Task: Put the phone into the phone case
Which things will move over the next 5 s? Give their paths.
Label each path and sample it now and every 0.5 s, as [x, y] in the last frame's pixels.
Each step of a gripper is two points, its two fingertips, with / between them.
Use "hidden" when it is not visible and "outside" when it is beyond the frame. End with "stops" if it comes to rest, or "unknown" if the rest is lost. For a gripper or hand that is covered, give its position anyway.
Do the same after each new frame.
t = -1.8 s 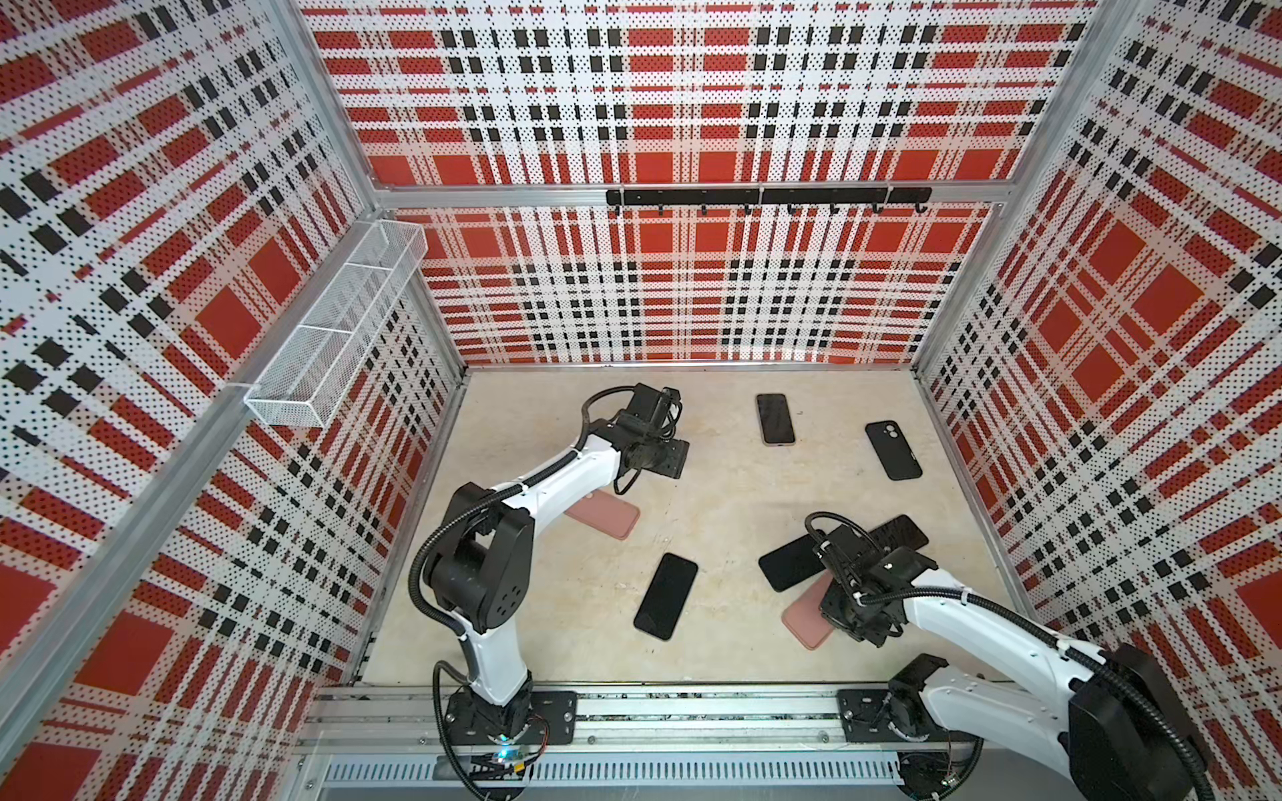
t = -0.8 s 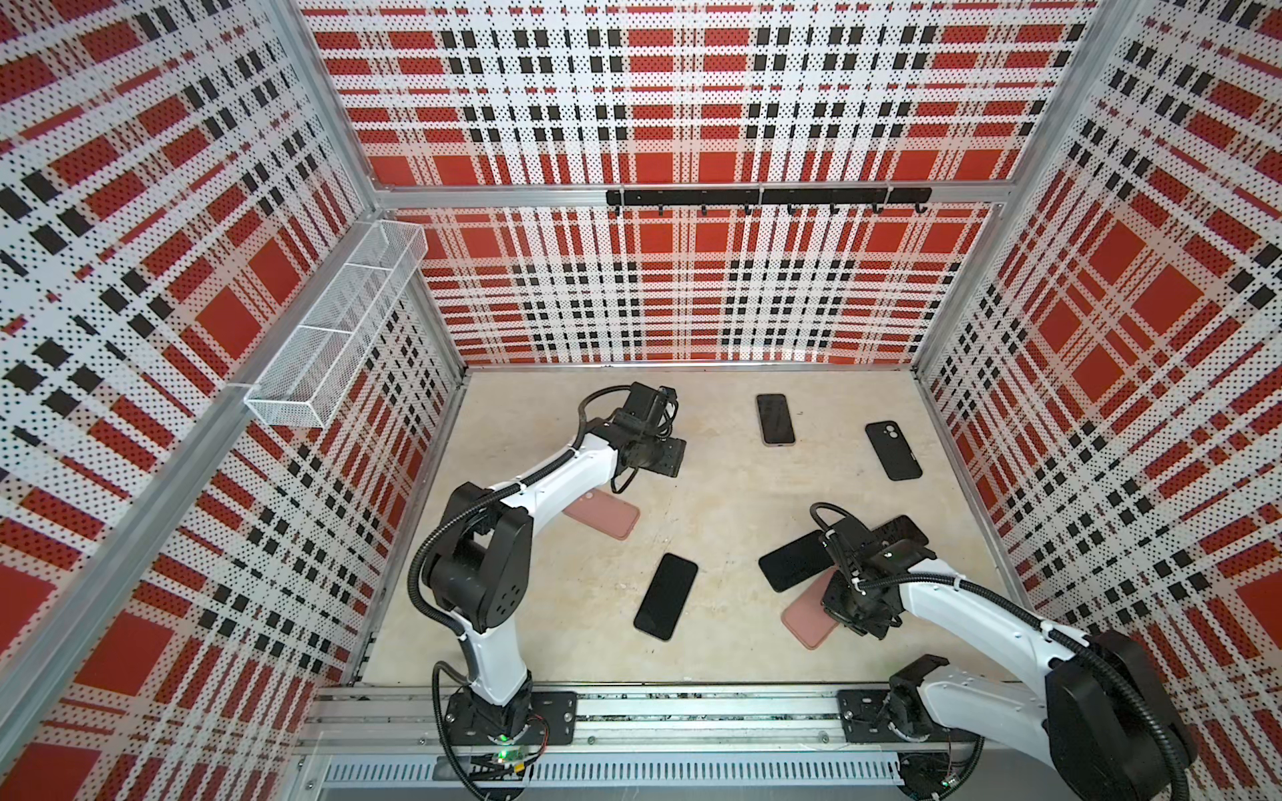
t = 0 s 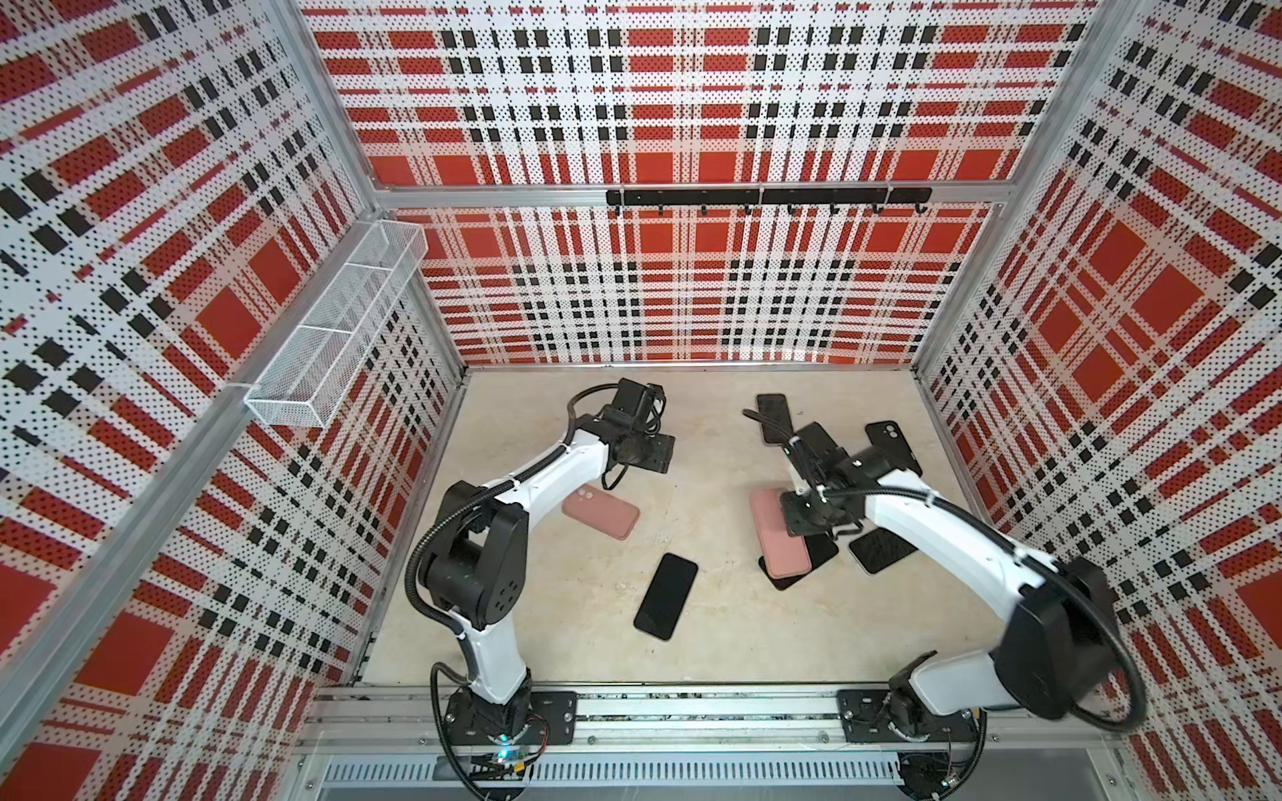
pink phone case: [779, 531] [736, 519] [705, 511] stops
black phone: [665, 595] [665, 595] [665, 595] [665, 595] [665, 595] [665, 595] [665, 595] [665, 595] [664, 589] [653, 558] [654, 528]
robot's left gripper: [640, 447]/[669, 455] [575, 475]/[607, 473] [578, 511]/[613, 507] [638, 549]/[683, 563] [649, 581]/[692, 605] [649, 579]/[692, 604] [649, 579]/[688, 603] [651, 582]/[687, 600] [648, 577]/[683, 592] [638, 541]/[674, 547] [637, 522]/[671, 516]
robot's right gripper: [798, 521]/[800, 521] [730, 487]/[731, 486] [706, 505]/[705, 469] [768, 478]/[815, 458] [786, 515]/[837, 514] [788, 526]/[838, 527] [790, 531]/[840, 532] [787, 534]/[836, 533] [780, 532]/[827, 529] [747, 548]/[783, 540] [707, 558]/[734, 546]

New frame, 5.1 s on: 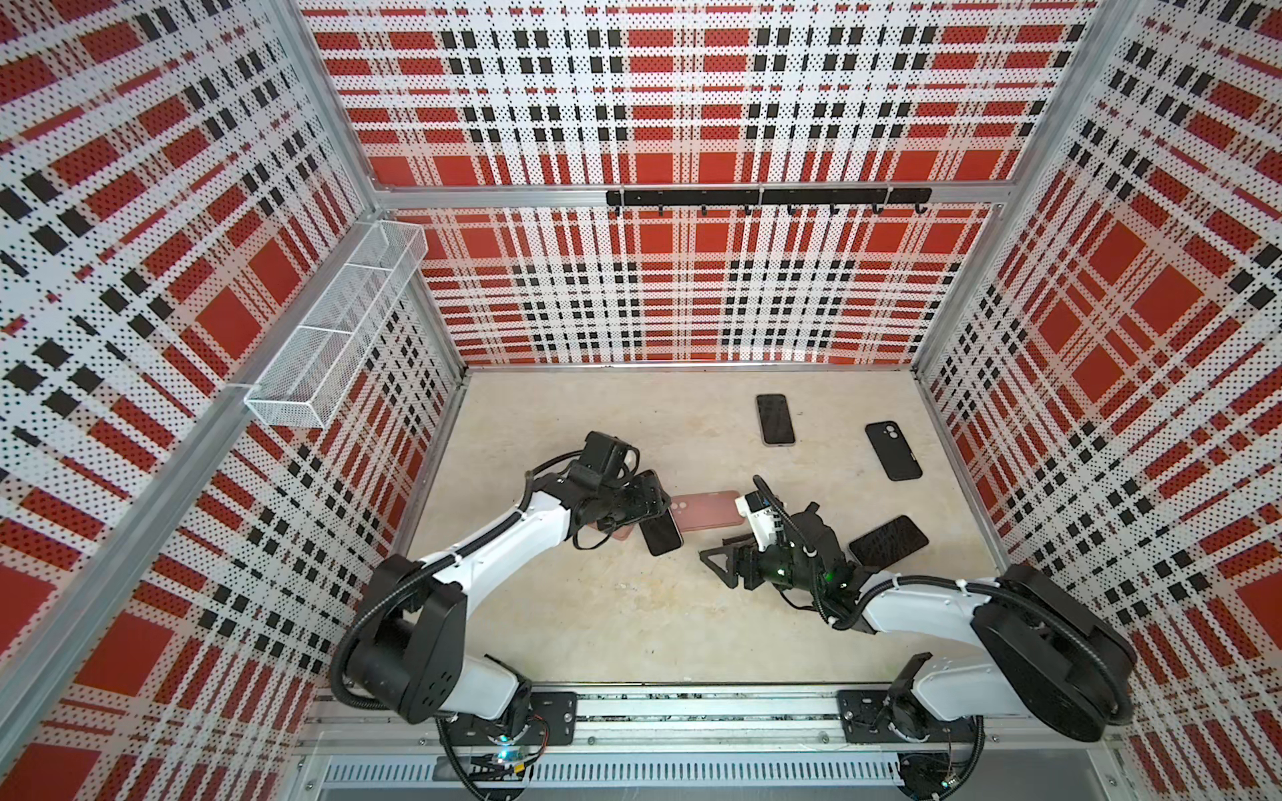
black phone: [655, 521] [663, 510] [667, 506] [689, 482] [746, 445] [759, 467] [738, 482] [724, 492] [719, 499] [707, 504] [700, 513]
robot's left gripper: [637, 514]/[669, 502] [645, 517]/[659, 488] [652, 511]/[660, 480] [646, 506]/[661, 468] [634, 441]/[670, 424] [647, 477]/[678, 471] [656, 503]/[679, 500] [660, 508]/[681, 506] stops
robot's right gripper: [701, 555]/[723, 545] [676, 533]/[688, 524] [675, 519]/[679, 516] [691, 504]/[694, 502] [775, 445]/[778, 445] [773, 468]/[776, 469] [752, 477]/[754, 478] [742, 489]/[745, 491] [738, 495]/[740, 496] [726, 501]/[728, 502] [723, 513]/[725, 515]

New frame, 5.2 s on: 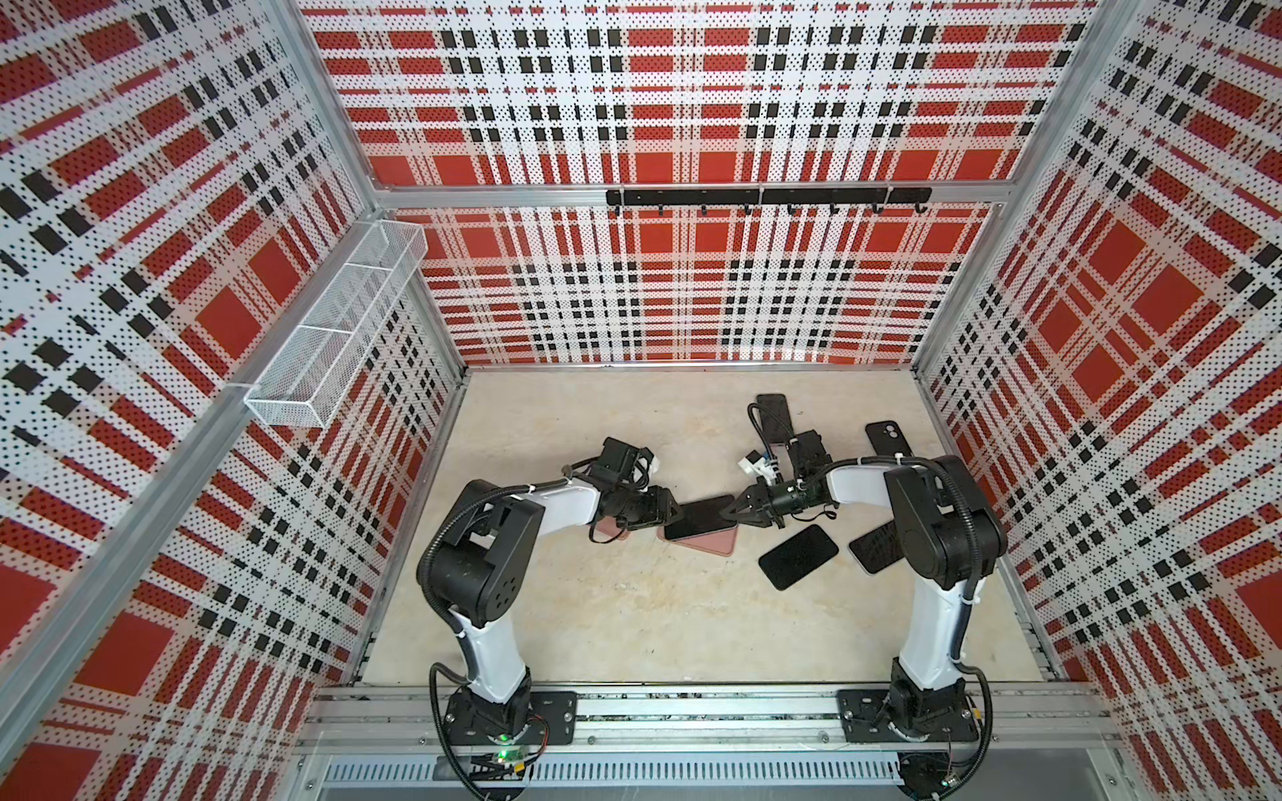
robot's right gripper: [723, 518]/[725, 520] [723, 519]/[725, 521] [724, 516]/[726, 518] [733, 518]/[742, 522] [744, 513]/[756, 516] [752, 527]/[759, 529] [749, 531]/[754, 532] [750, 536]/[755, 537] stops

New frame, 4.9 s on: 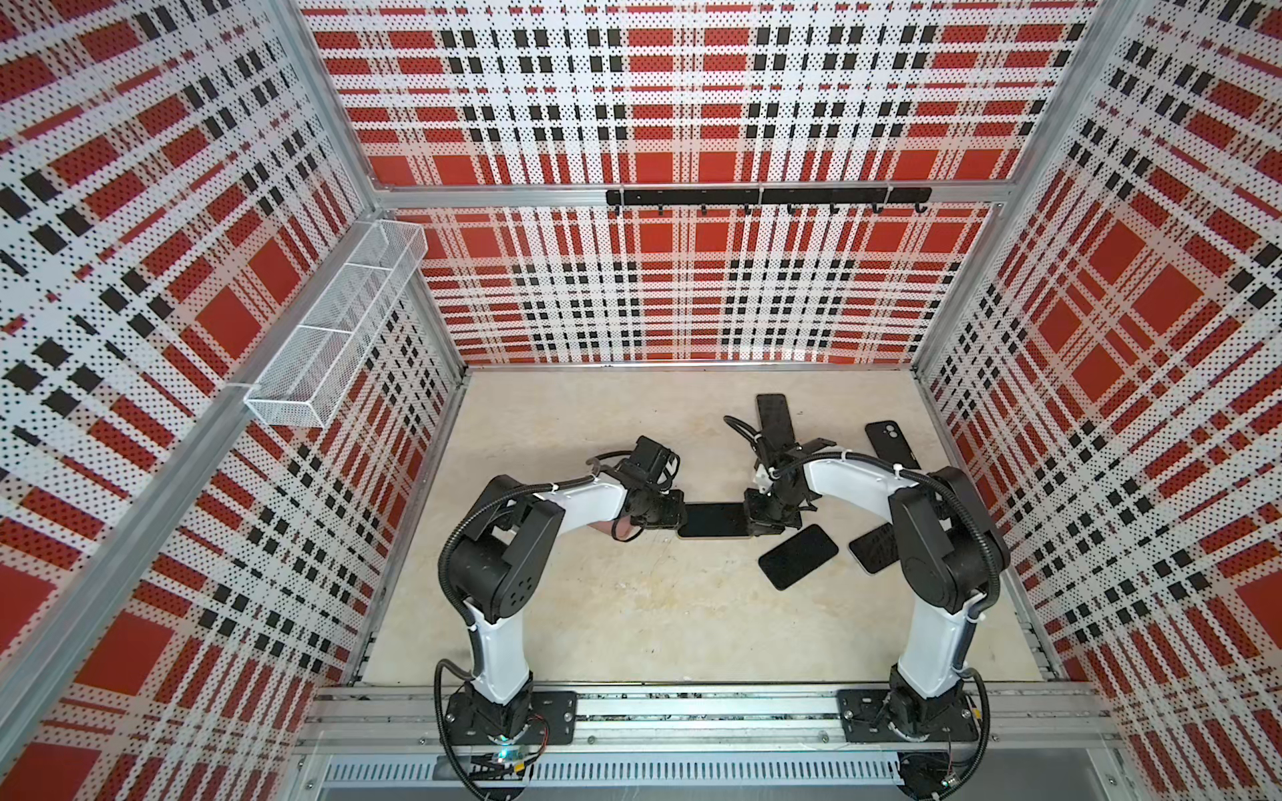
robot's left gripper: [677, 522]/[688, 522] [677, 521]/[688, 521] [677, 520]/[687, 521] [677, 520]/[687, 520] [677, 519]/[687, 520] [677, 519]/[687, 519] [676, 519]/[687, 519] [677, 518]/[687, 519] [661, 510]/[678, 511] [621, 441]/[655, 441] [604, 450]/[641, 450]
robot's right gripper: [749, 542]/[752, 543] [753, 533]/[759, 532] [754, 505]/[761, 504] [750, 509]/[755, 509] [749, 516]/[752, 516] [744, 512]/[755, 509] [747, 510]/[758, 507] [745, 511]/[753, 510] [745, 491]/[756, 487] [739, 519]/[756, 478] [744, 527]/[744, 481]

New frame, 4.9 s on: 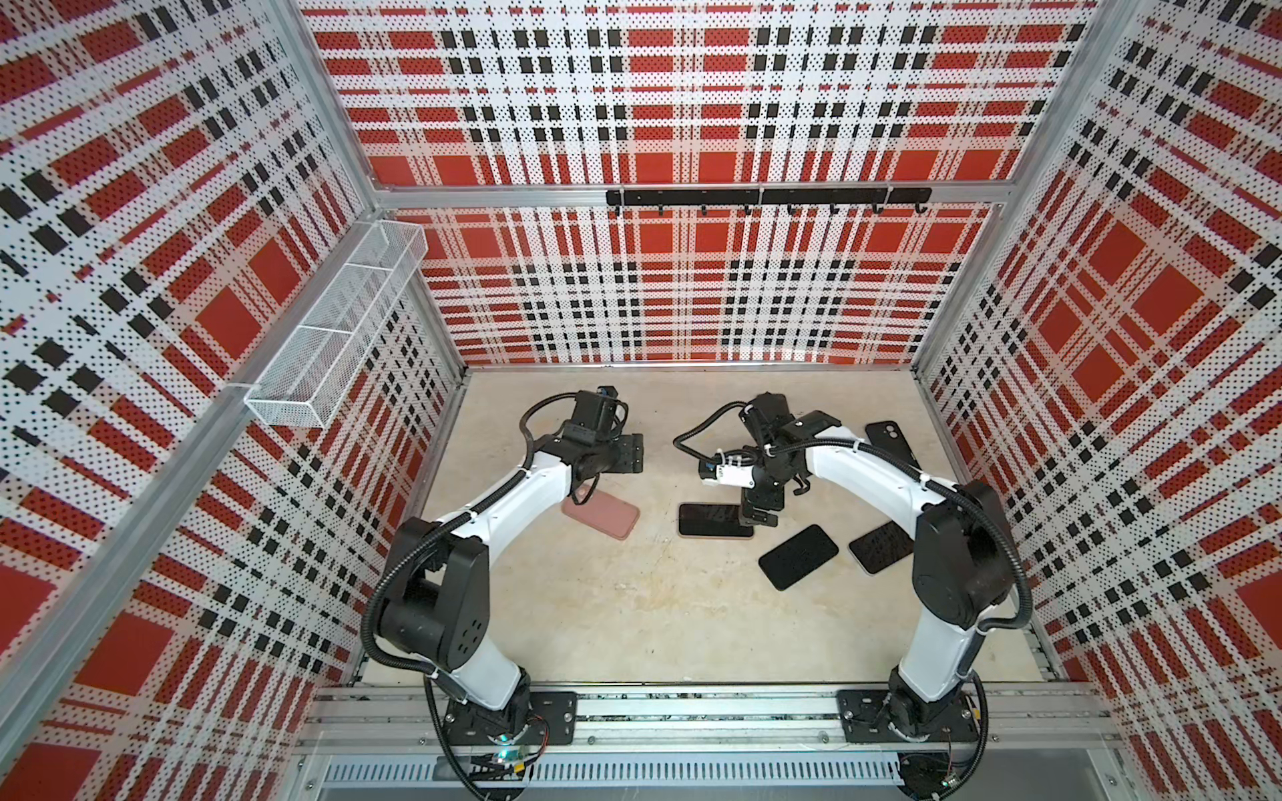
pink phone case: [715, 523] [715, 523] [715, 523] [714, 520] [713, 515] [713, 513] [713, 513] [713, 513] [712, 507] [724, 490] [729, 454]
black phone: [715, 521] [715, 521] [715, 521] [714, 518] [713, 513] [713, 511] [713, 511] [713, 511] [712, 505] [724, 488] [729, 452]
robot's left gripper: [605, 451]/[642, 451] [599, 448]/[636, 448] [593, 446]/[630, 446] [592, 446]/[629, 445] [592, 446]/[629, 445] [593, 446]/[629, 445] [590, 446]/[627, 445] [586, 445]/[622, 443] [585, 442]/[621, 440] [566, 438]/[602, 433] [565, 439]/[601, 433]
robot's right gripper: [743, 523]/[745, 476] [739, 537]/[736, 493] [730, 538]/[727, 495] [729, 540]/[727, 498] [727, 535]/[730, 498] [718, 496]/[736, 462] [730, 532]/[736, 489] [728, 531]/[731, 490] [723, 525]/[731, 489] [721, 509]/[749, 491] [720, 460]/[754, 457]

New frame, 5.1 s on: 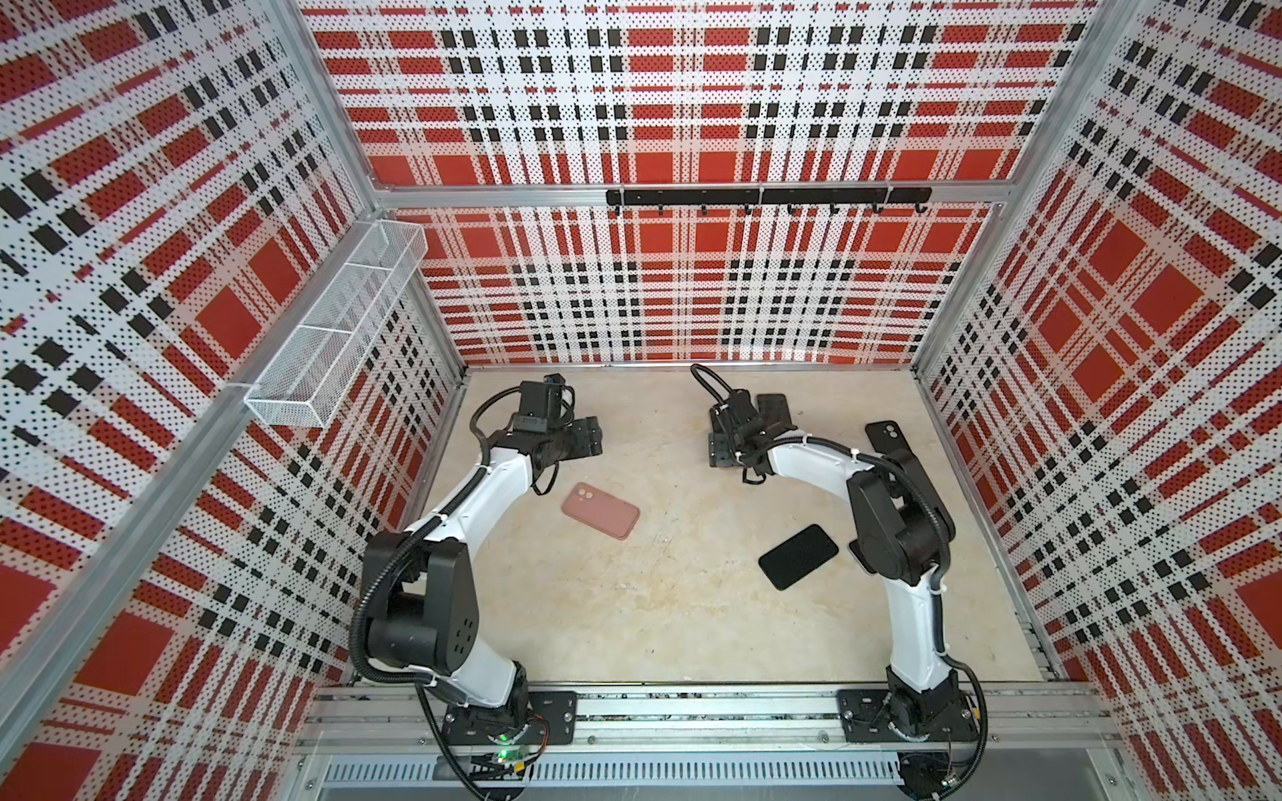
pink phone case: [601, 511] [601, 511] [601, 511] [601, 511] [601, 511] [614, 512] [636, 515] [658, 519] stops
robot's left gripper: [564, 440]/[600, 434] [565, 440]/[601, 434] [564, 441]/[600, 434] [546, 472]/[582, 471] [546, 496]/[578, 497] [564, 498]/[580, 498] [607, 502]/[615, 501] [640, 496]/[648, 495] [621, 471]/[652, 474] [619, 497]/[639, 502] [627, 500]/[638, 501]
robot's right gripper: [717, 447]/[751, 446] [723, 427]/[755, 429] [713, 427]/[755, 427] [756, 423]/[806, 420] [835, 482]/[886, 496] [836, 488]/[887, 502] [838, 498]/[884, 510] [832, 505]/[875, 519] [799, 541]/[847, 563] [780, 549]/[822, 584] [767, 541]/[808, 576]

